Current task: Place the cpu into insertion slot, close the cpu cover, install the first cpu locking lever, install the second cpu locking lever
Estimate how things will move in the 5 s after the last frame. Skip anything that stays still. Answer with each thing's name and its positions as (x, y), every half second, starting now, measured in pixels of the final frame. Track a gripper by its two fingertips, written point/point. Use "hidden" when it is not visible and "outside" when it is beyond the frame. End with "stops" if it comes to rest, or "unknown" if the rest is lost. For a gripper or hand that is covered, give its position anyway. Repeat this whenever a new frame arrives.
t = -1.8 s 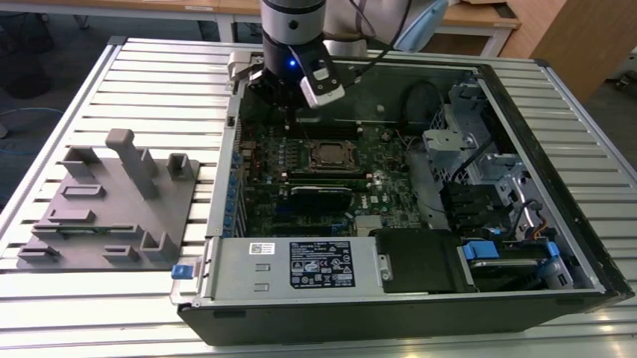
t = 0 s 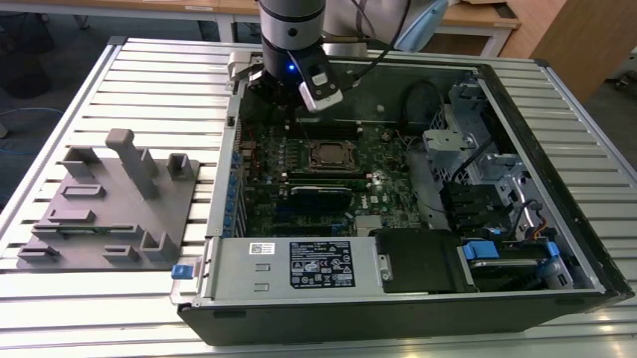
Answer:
metal cpu locking lever: (302, 125) (302, 125) (302, 125) (302, 125) (303, 125) (305, 123) (308, 122) (312, 122) (321, 127) stops
gripper: (292, 124)/(292, 124) (292, 123)/(291, 123) (291, 122)/(291, 122) (291, 121)/(291, 121) (291, 120)/(291, 120) (296, 121)/(296, 121) (301, 121)/(301, 121) (306, 121)/(306, 121) (312, 122)/(312, 122) stops

